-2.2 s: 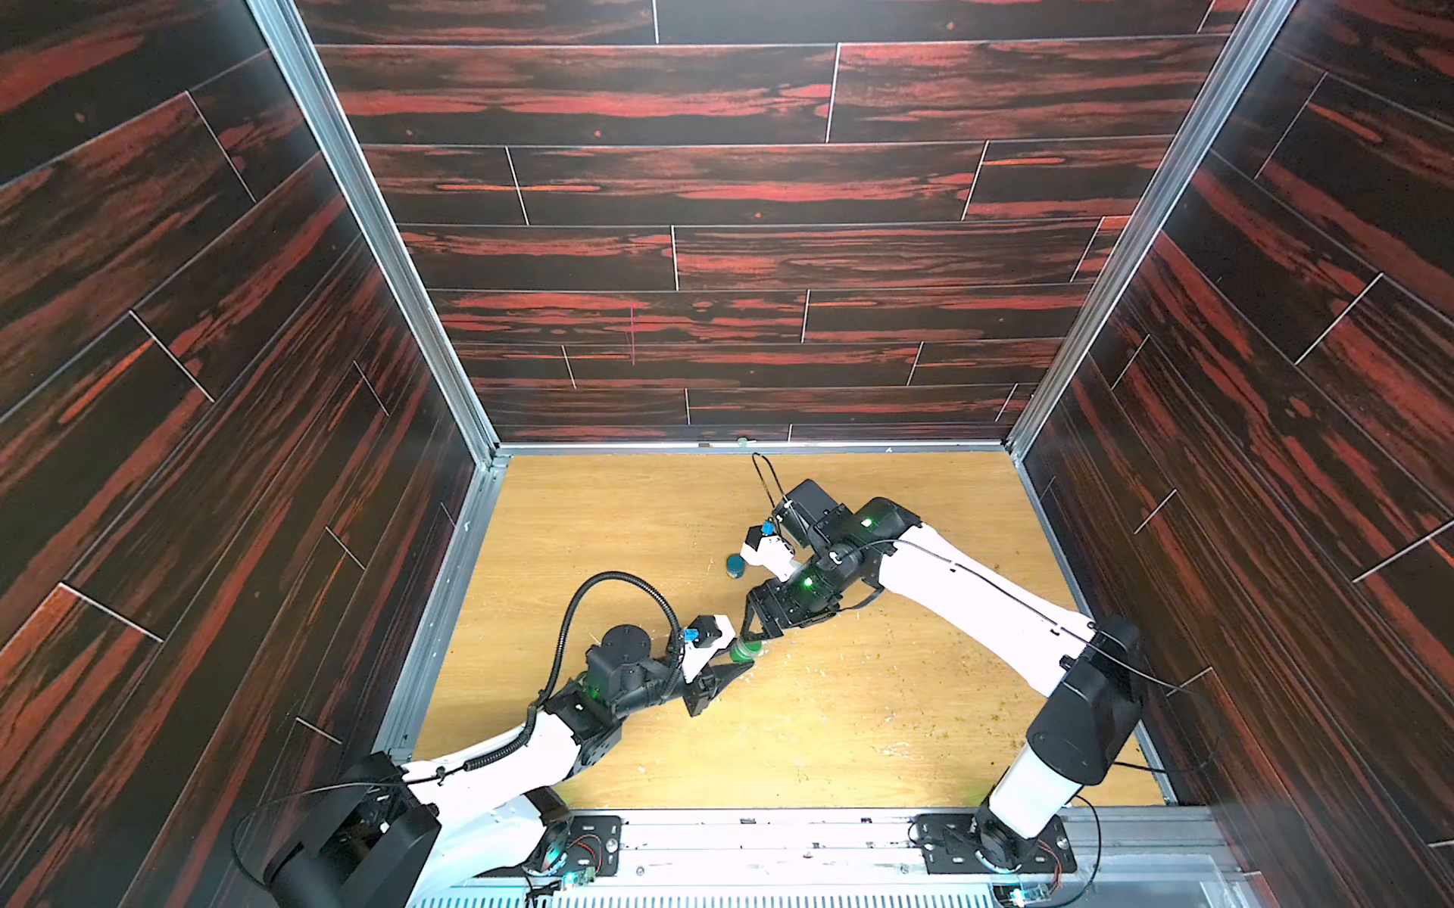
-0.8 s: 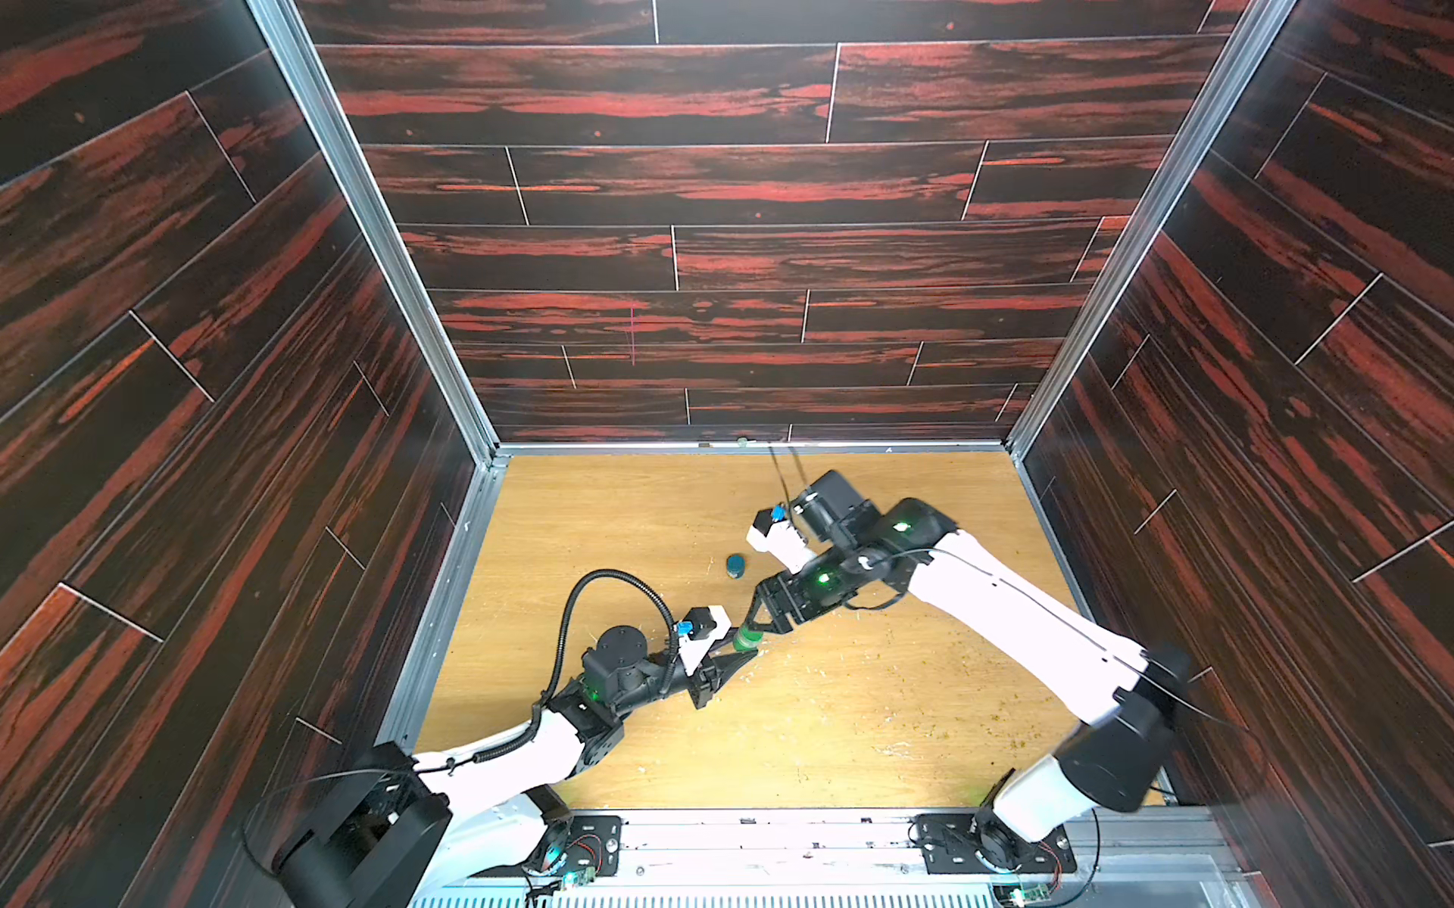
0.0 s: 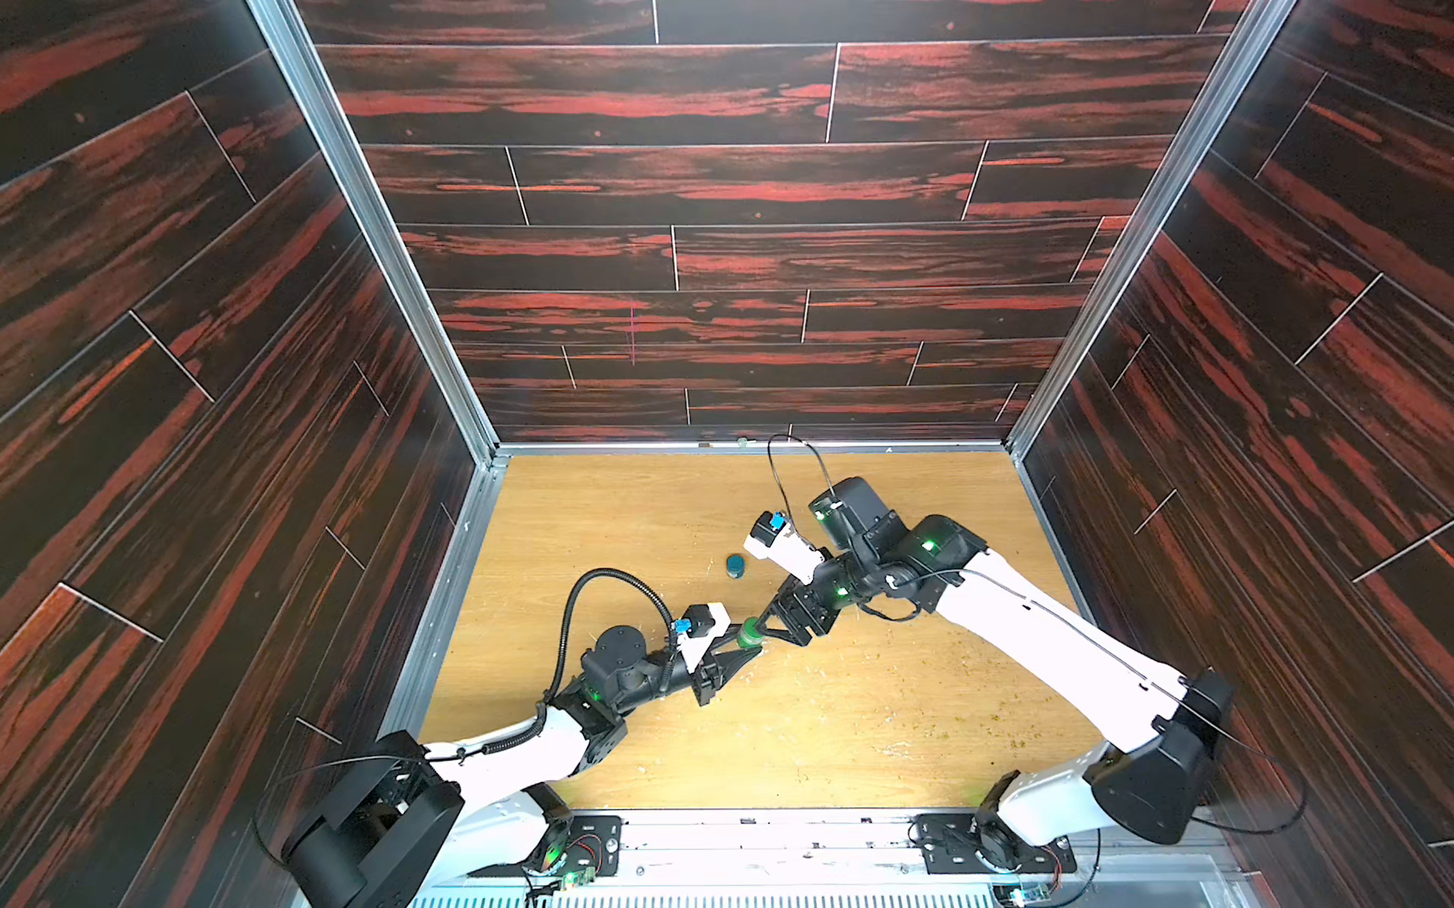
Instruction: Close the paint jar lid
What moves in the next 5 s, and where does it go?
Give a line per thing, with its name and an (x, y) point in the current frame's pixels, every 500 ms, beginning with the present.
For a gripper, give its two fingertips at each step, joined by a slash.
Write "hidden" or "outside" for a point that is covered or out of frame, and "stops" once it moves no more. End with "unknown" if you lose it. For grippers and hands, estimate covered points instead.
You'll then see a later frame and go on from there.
robot's left gripper: (750, 630)/(760, 648) (750, 629)/(760, 647) (749, 628)/(759, 647) (749, 628)/(759, 646) (747, 626)/(758, 644) (742, 617)/(754, 634) (745, 610)/(757, 627) (744, 601)/(756, 617) (744, 614)/(756, 631) (745, 633)/(755, 652) (746, 647)/(755, 666)
robot's right gripper: (757, 629)/(780, 596) (750, 638)/(770, 613) (743, 638)/(762, 614) (748, 636)/(760, 621) (745, 632)/(758, 620) (737, 620)/(756, 616) (739, 614)/(759, 613) (732, 610)/(769, 609) (754, 552)/(804, 543) (763, 566)/(799, 525) (747, 606)/(763, 564)

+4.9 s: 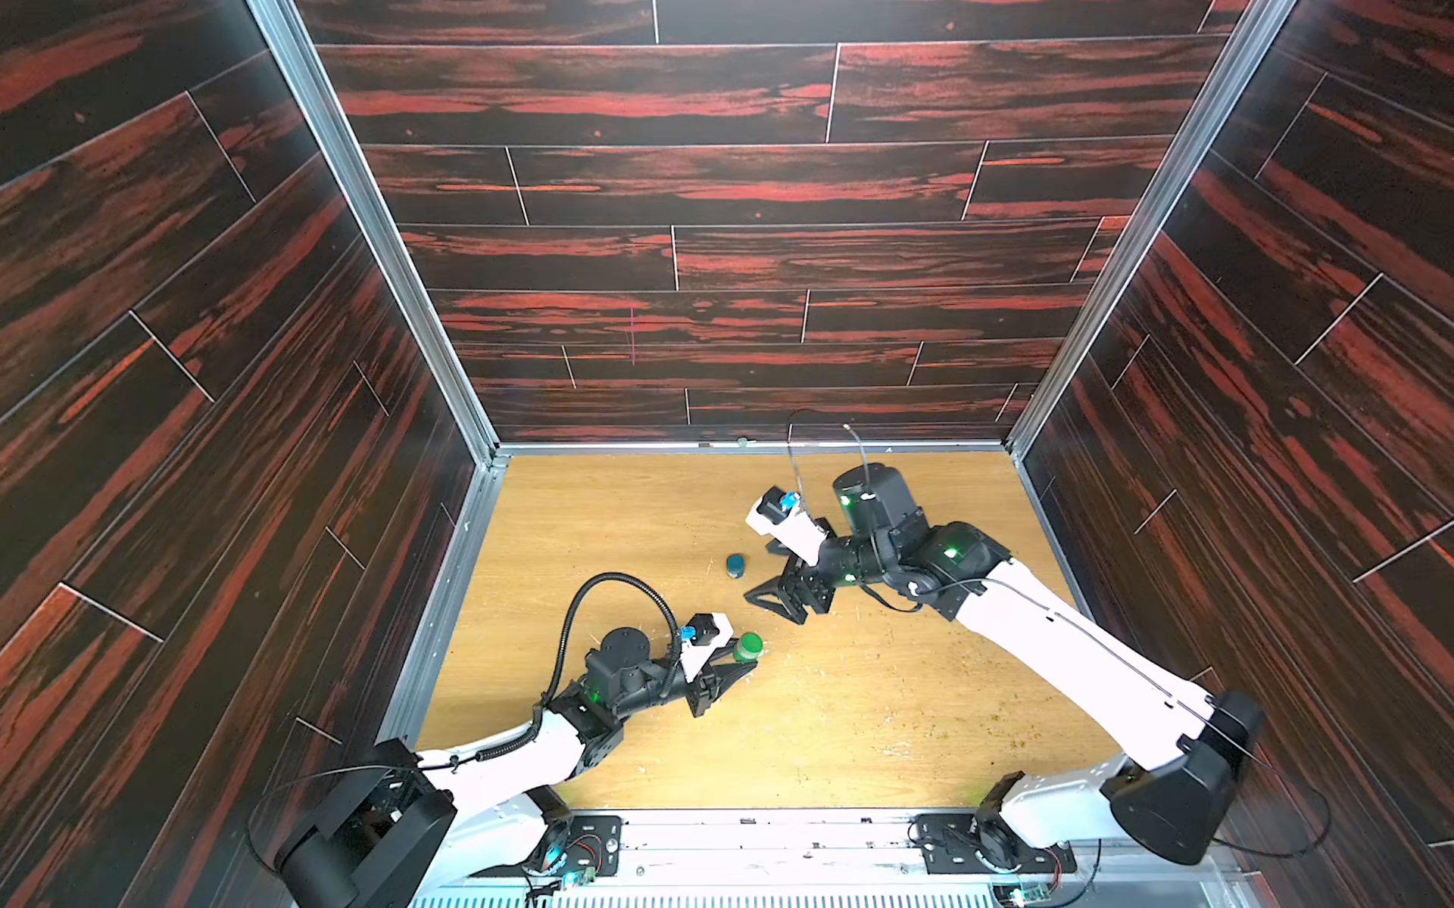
small paint jar with green lid: (750, 647) (748, 651) (748, 654) (748, 654) (745, 649) (742, 643) hidden hidden hidden (738, 608) (741, 612)
robot's left gripper: (746, 645)/(755, 664) (746, 651)/(754, 671) (746, 652)/(754, 671) (746, 652)/(754, 671) (745, 652)/(754, 671) (742, 646)/(751, 665) (735, 621)/(747, 637) (731, 605)/(745, 619) stops
robot's right gripper: (747, 597)/(768, 551) (749, 624)/(760, 589) (753, 663)/(761, 627) (748, 666)/(755, 636) (746, 663)/(750, 644) (742, 656)/(749, 641) (730, 627)/(746, 620) (724, 607)/(743, 606) (722, 606)/(751, 606) (733, 593)/(773, 588) (760, 591)/(793, 571)

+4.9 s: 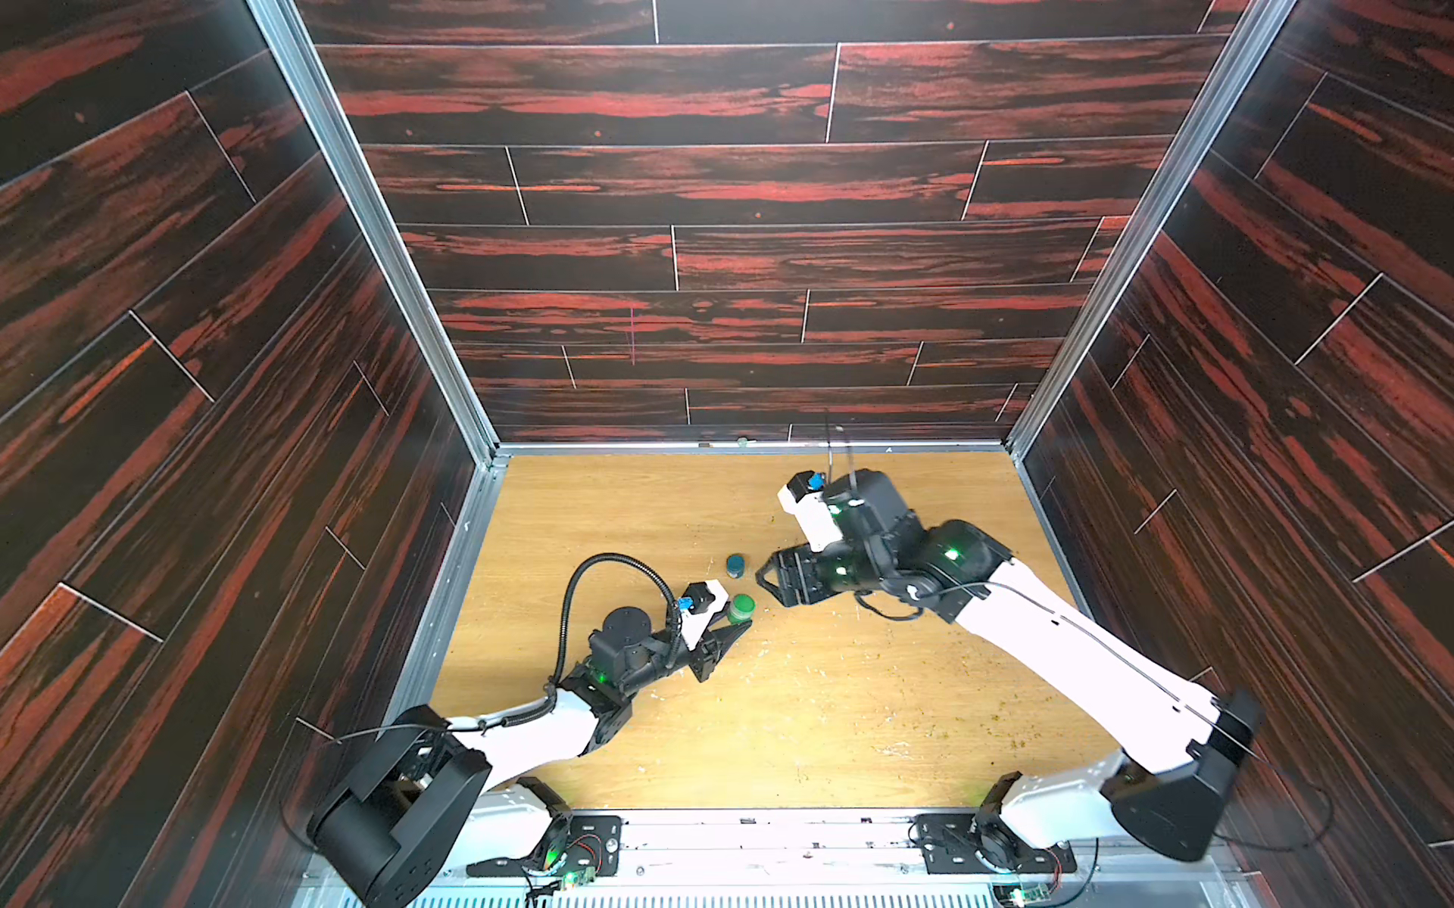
robot's left gripper: (738, 607)/(750, 623) (743, 627)/(751, 646) (743, 633)/(751, 652) (742, 634)/(750, 653) (741, 634)/(749, 652) (740, 634)/(748, 653) (731, 623)/(742, 640) (724, 611)/(736, 626) (728, 595)/(741, 611) (744, 619)/(753, 636) (745, 628)/(752, 646)
robot's right gripper: (758, 579)/(797, 565) (758, 629)/(771, 594) (743, 638)/(751, 612) (741, 642)/(746, 622) (742, 641)/(748, 625) (739, 639)/(745, 626) (731, 626)/(743, 619) (735, 611)/(737, 611) (734, 601)/(751, 601) (757, 609)/(788, 581) (749, 635)/(769, 602)

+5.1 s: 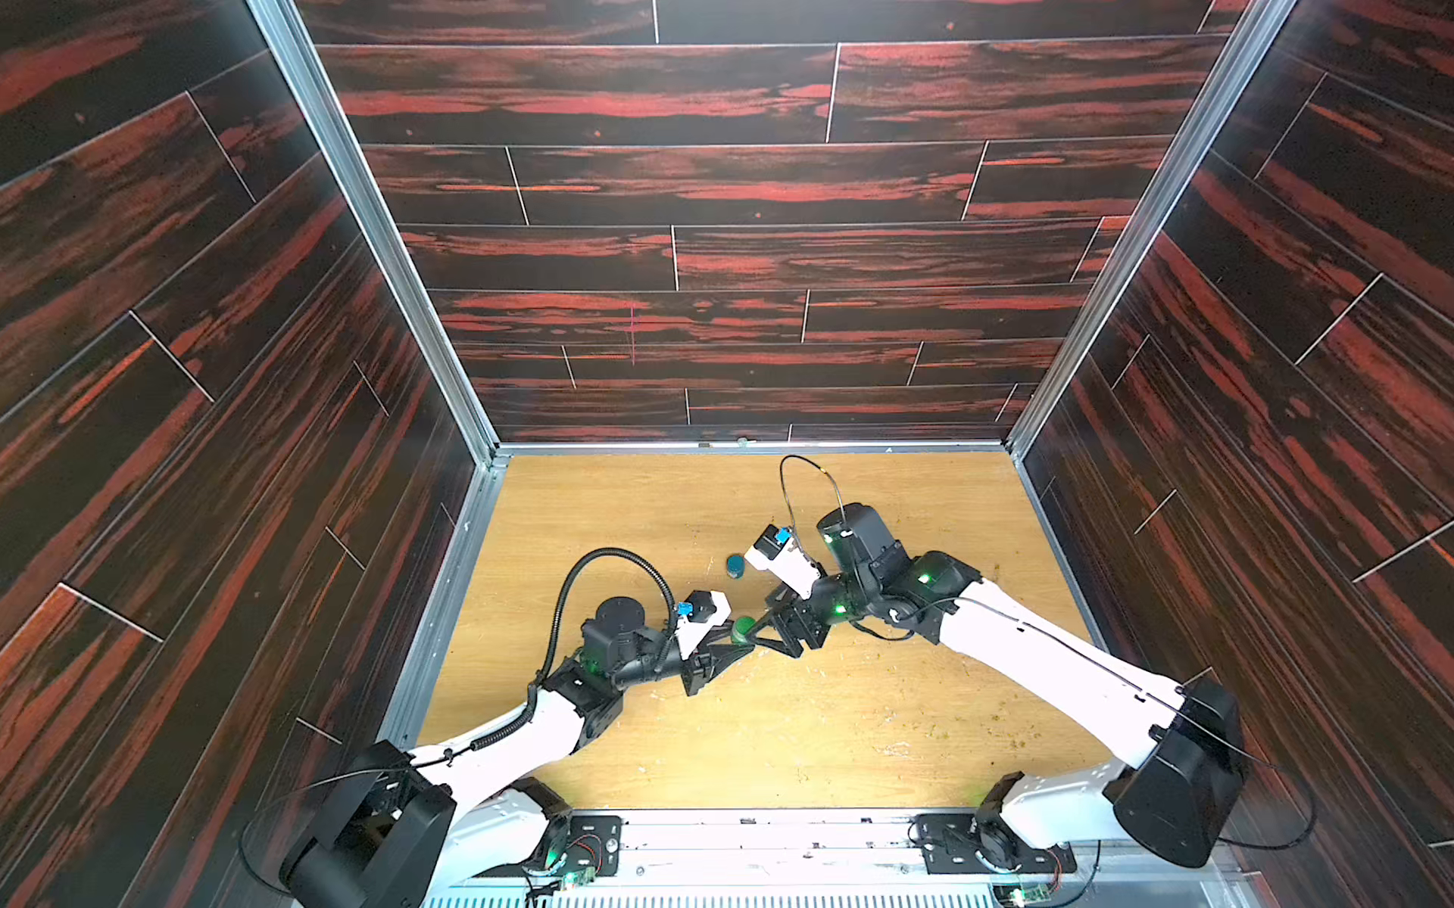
small paint jar with green lid: (743, 629) (743, 629) (741, 627) (738, 620) hidden hidden (732, 590) (737, 590) (740, 597) (742, 603) (745, 615)
robot's left gripper: (745, 628)/(752, 647) (744, 628)/(752, 646) (742, 627)/(750, 645) (737, 621)/(746, 638) (731, 601)/(742, 616) (728, 588)/(741, 602) (728, 588)/(741, 601) (733, 586)/(746, 601) (739, 594)/(750, 610) (739, 601)/(750, 617) (744, 611)/(753, 629)
robot's right gripper: (746, 637)/(766, 604) (738, 638)/(753, 612) (736, 634)/(746, 617) (732, 626)/(744, 614) (724, 602)/(743, 601) (722, 587)/(741, 590) (724, 585)/(746, 589) (747, 553)/(795, 556) (787, 540)/(839, 529) (770, 560)/(809, 523) (772, 615)/(787, 565)

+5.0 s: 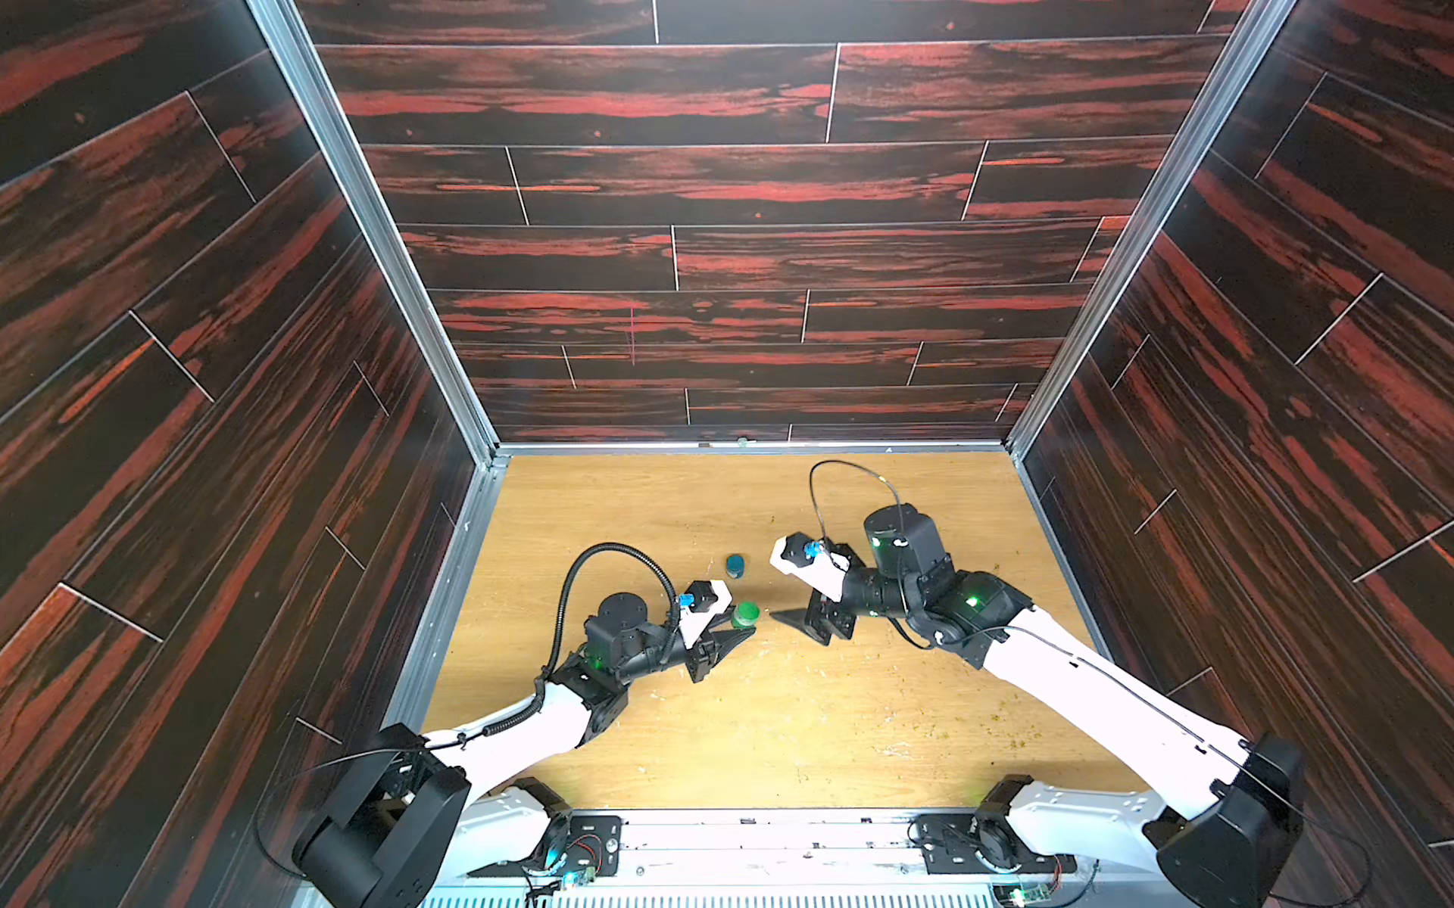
robot's left gripper: (744, 611)/(753, 629) (746, 622)/(754, 641) (746, 624)/(754, 642) (746, 623)/(753, 642) (744, 622)/(752, 640) (740, 615)/(749, 633) (730, 604)/(741, 621) (723, 596)/(735, 611) (722, 593)/(734, 607) (726, 576)/(739, 591) (742, 602)/(752, 619)
robot's right gripper: (772, 615)/(787, 565) (754, 632)/(755, 588) (751, 640)/(751, 605) (750, 638)/(749, 609) (748, 633)/(748, 614) (741, 625)/(744, 609) (725, 612)/(738, 602) (715, 597)/(733, 599) (714, 593)/(732, 596) (710, 584)/(762, 586) (763, 567)/(806, 544)

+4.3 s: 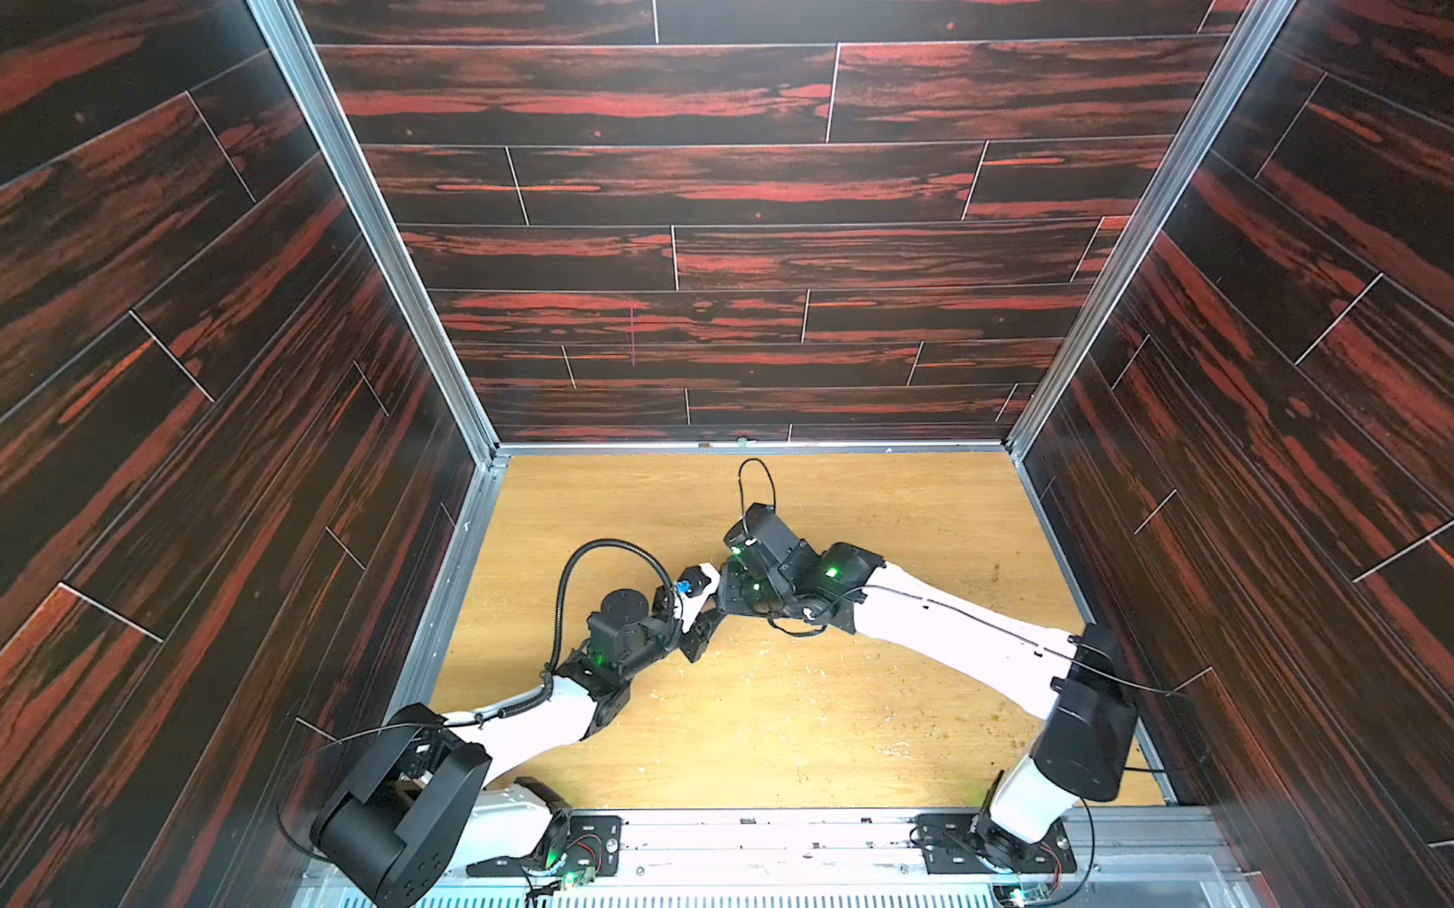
robot's left gripper: (723, 588)/(736, 603) (734, 590)/(746, 607) (748, 617)/(756, 635) (747, 626)/(755, 644) (747, 628)/(754, 646) (746, 629)/(754, 647) (746, 628)/(753, 646) (742, 623)/(750, 641) (726, 599)/(737, 615) (715, 579)/(728, 592) (715, 580)/(729, 592)
robot's right gripper: (712, 591)/(738, 593) (734, 565)/(783, 554) (771, 602)/(797, 563) (762, 638)/(766, 596) (747, 636)/(748, 601) (746, 642)/(746, 613) (746, 638)/(747, 620) (740, 630)/(744, 614) (719, 605)/(732, 595) (707, 579)/(726, 579) (708, 579)/(726, 580)

